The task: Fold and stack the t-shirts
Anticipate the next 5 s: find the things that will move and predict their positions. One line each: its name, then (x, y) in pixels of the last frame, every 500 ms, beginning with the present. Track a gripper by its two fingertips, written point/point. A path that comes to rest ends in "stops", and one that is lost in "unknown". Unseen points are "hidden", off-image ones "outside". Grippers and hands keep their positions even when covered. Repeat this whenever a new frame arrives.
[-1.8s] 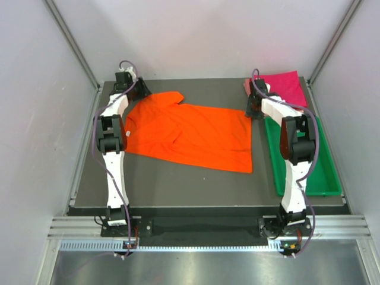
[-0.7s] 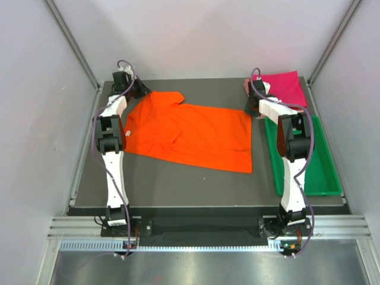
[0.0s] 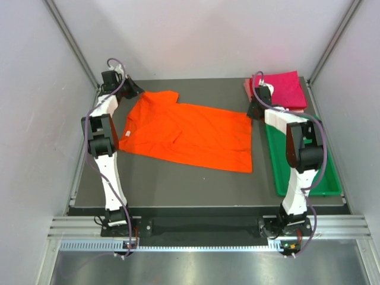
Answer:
orange t-shirt: (185, 133) (185, 135) (185, 139) (185, 141) stops
robot's left gripper: (144, 91)/(144, 91) (139, 98)/(139, 98) (134, 107)/(134, 107) (131, 122)/(133, 120) (131, 112)/(136, 110) (146, 108)/(151, 106) (152, 111)/(155, 111) (151, 112)/(151, 112) (143, 119)/(143, 119) (142, 127)/(142, 127) (141, 132)/(141, 132)
robot's right gripper: (251, 115)/(251, 115) (254, 117)/(254, 117) (253, 127)/(253, 127) (249, 139)/(253, 140) (239, 123)/(245, 124) (236, 130)/(243, 130) (237, 130)/(243, 130) (239, 130)/(244, 129) (242, 137)/(247, 136) (246, 135)/(246, 135) (245, 138)/(248, 138)

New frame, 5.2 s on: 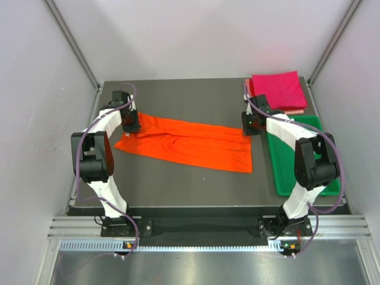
robot's left gripper: (140, 132)/(140, 132) (140, 133)/(140, 133) (138, 134)/(138, 134) (138, 139)/(138, 139) (155, 125)/(157, 124) (177, 140)/(179, 140) (179, 140)/(181, 139) (178, 141)/(180, 140) (159, 123)/(162, 122) (137, 118)/(139, 117) (128, 117)/(131, 115)
robot's right gripper: (245, 135)/(249, 134) (245, 139)/(248, 139) (249, 136)/(249, 136) (248, 147)/(249, 147) (238, 140)/(240, 140) (235, 150)/(237, 149) (239, 148)/(242, 148) (244, 151)/(245, 150) (244, 146)/(246, 146) (247, 148)/(249, 148) (249, 147)/(250, 147)

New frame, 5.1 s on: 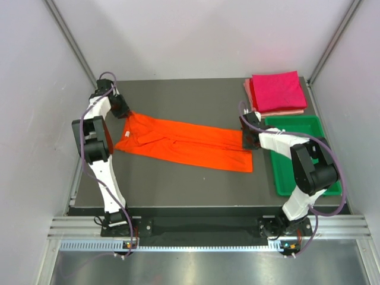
robot's left gripper: (129, 116)/(132, 114) (126, 113)/(130, 111) (147, 123)/(151, 121) (156, 134)/(160, 132) (159, 146)/(162, 145) (145, 135)/(149, 134) (140, 139)/(144, 138) (128, 139)/(131, 137) (136, 133)/(140, 131) (141, 135)/(144, 134) (144, 137)/(147, 135)
robot's right gripper: (249, 147)/(250, 147) (248, 147)/(250, 147) (247, 146)/(250, 146) (246, 141)/(250, 141) (245, 141)/(250, 141) (243, 143)/(248, 143) (210, 140)/(215, 139) (167, 138)/(171, 136) (160, 138)/(164, 136) (158, 144)/(161, 143) (158, 145)/(161, 144)

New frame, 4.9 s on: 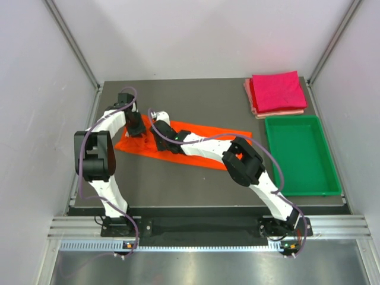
orange t-shirt: (185, 143) (185, 143) (185, 143) (185, 143) (185, 143) (185, 143) (185, 143) (185, 143) (185, 143) (182, 142) (178, 138)
robot's left gripper: (143, 136)/(147, 135) (146, 139)/(146, 139) (137, 132)/(137, 132) (136, 131)/(136, 131) (133, 124)/(136, 124) (127, 129)/(131, 127) (111, 144)/(115, 140) (115, 144)/(119, 140) (118, 149)/(121, 145) (118, 143)/(118, 143) (117, 116)/(117, 116)
robot's right gripper: (158, 145)/(161, 144) (160, 145)/(160, 145) (164, 145)/(164, 145) (165, 143)/(165, 143) (168, 139)/(170, 138) (169, 144)/(170, 143) (185, 139)/(187, 139) (189, 138)/(192, 137) (191, 135)/(193, 135) (192, 134)/(195, 134) (202, 130)/(205, 130)

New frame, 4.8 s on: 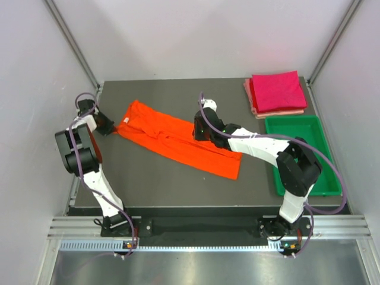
orange t-shirt: (180, 141) (176, 136) (175, 133) (175, 133) (179, 138) (187, 144) (190, 145) (187, 142) stops
robot's left gripper: (116, 130)/(116, 130) (121, 102)/(121, 102) (127, 97)/(127, 97) (127, 97)/(127, 97) (130, 97)/(130, 97) (154, 98)/(154, 98) (159, 94)/(159, 94) (154, 92)/(158, 91) (152, 124)/(156, 121) (175, 188)/(179, 186) (173, 196)/(178, 194)
robot's right gripper: (194, 133)/(197, 133) (218, 132)/(224, 132) (224, 146)/(230, 145) (225, 152)/(227, 152) (230, 164)/(230, 164) (236, 182)/(236, 182) (228, 187)/(228, 187) (220, 184)/(220, 184) stops

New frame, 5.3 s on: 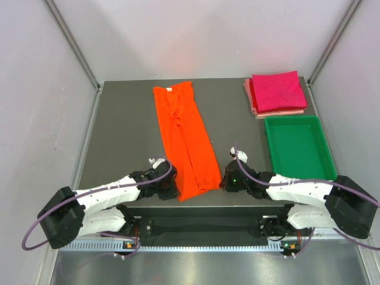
orange t-shirt: (187, 142) (186, 144) (186, 145) (186, 136) (184, 128) (184, 124) stops
robot's left gripper: (176, 196)/(180, 195) (175, 198)/(175, 198) (173, 198)/(173, 198) (173, 179)/(173, 179) (169, 143)/(169, 143) (166, 125)/(166, 125) (159, 120)/(161, 119) (171, 126)/(173, 125) (165, 118)/(166, 117) (158, 144)/(162, 142) (167, 155)/(167, 155)
robot's right gripper: (220, 184)/(220, 184) (217, 191)/(217, 191) (216, 193)/(216, 193) (215, 169)/(215, 169) (202, 135)/(202, 135) (197, 114)/(197, 114) (195, 112)/(197, 111) (203, 128)/(207, 127) (207, 145)/(211, 144) (207, 148)/(209, 147) (209, 150)/(209, 150)

